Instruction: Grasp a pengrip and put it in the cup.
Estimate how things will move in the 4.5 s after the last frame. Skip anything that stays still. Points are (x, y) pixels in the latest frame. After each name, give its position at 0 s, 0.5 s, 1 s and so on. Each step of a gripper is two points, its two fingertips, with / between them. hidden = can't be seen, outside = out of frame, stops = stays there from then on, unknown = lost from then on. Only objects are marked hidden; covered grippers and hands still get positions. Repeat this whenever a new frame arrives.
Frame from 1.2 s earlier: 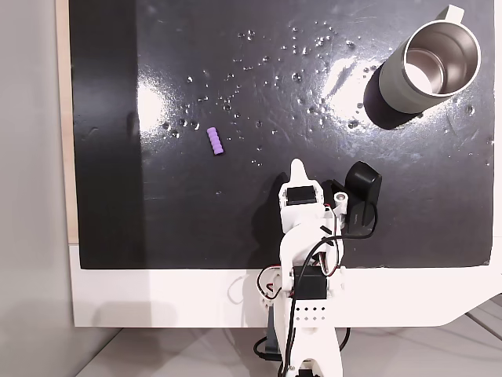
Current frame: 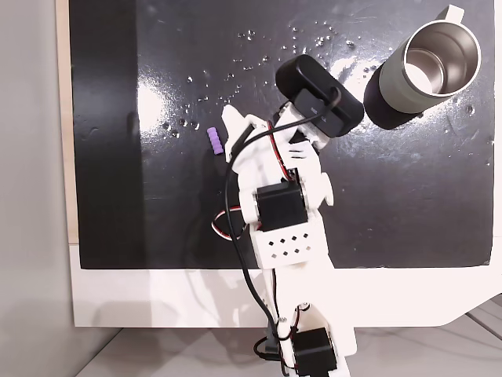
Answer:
gripper: (264, 135)/(237, 113) (247, 135)/(214, 126) (241, 145)/(211, 145) (230, 146)/(203, 148) (229, 142)/(211, 143) (231, 139)/(231, 139) (237, 115)/(237, 115) (308, 92)/(308, 92) (417, 57)/(417, 57) (459, 52)/(459, 52)

